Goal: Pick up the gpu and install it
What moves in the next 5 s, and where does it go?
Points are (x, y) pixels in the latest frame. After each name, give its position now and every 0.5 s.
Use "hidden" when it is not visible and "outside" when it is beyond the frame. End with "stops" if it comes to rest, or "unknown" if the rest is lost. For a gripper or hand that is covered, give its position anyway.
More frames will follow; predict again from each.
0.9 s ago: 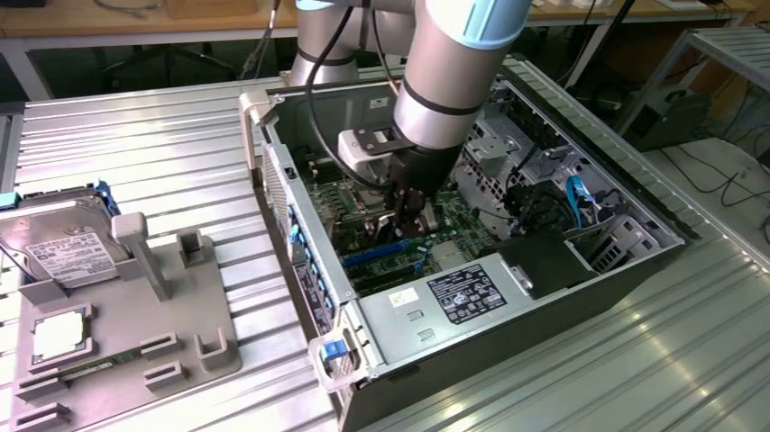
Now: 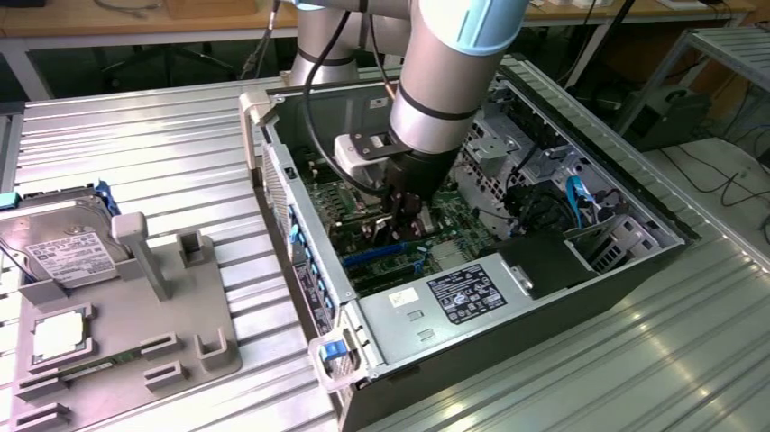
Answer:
green graphics card: (377, 224) (376, 226) (375, 228) (374, 230) (373, 231) (372, 233) (371, 234) (371, 236) stops

